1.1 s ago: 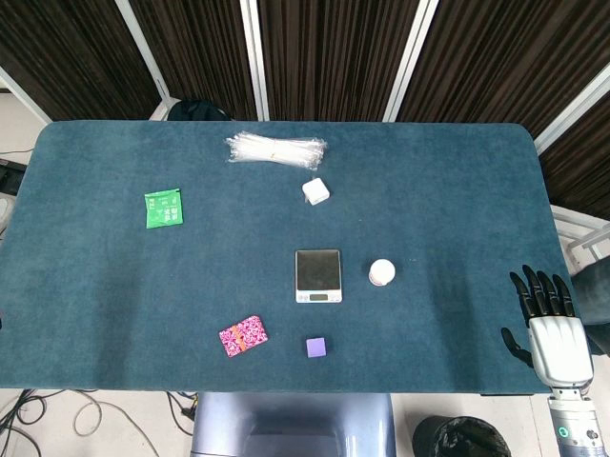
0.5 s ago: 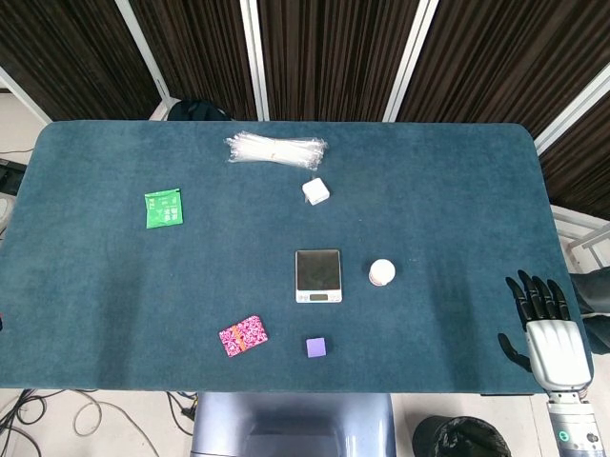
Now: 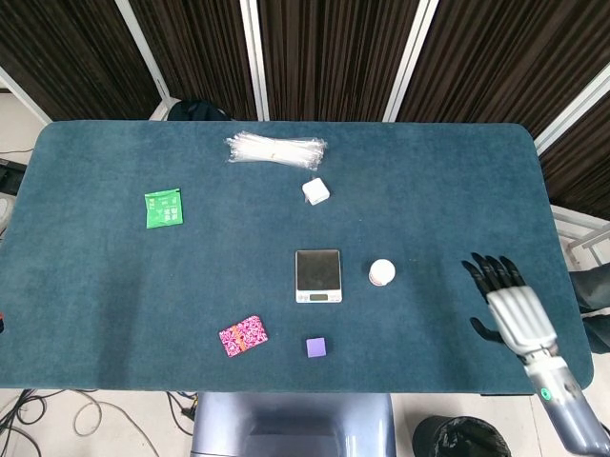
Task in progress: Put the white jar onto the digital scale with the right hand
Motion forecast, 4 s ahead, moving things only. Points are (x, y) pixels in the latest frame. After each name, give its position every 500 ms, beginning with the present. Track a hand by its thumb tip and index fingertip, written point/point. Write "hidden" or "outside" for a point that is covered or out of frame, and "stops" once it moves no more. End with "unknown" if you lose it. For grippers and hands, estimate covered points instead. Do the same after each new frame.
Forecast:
white jar: (381, 272) (381, 272) (381, 272) (381, 272) (381, 271) (379, 269) (340, 260) (316, 265) (311, 264)
right robot hand: (472, 319)/(463, 262) (419, 289)/(401, 238) (397, 286)/(376, 239) (387, 290)/(369, 252) (379, 287)/(367, 261) (376, 285)/(366, 260) (338, 275)/(327, 249) (315, 279)/(301, 255) (316, 282)/(295, 246)

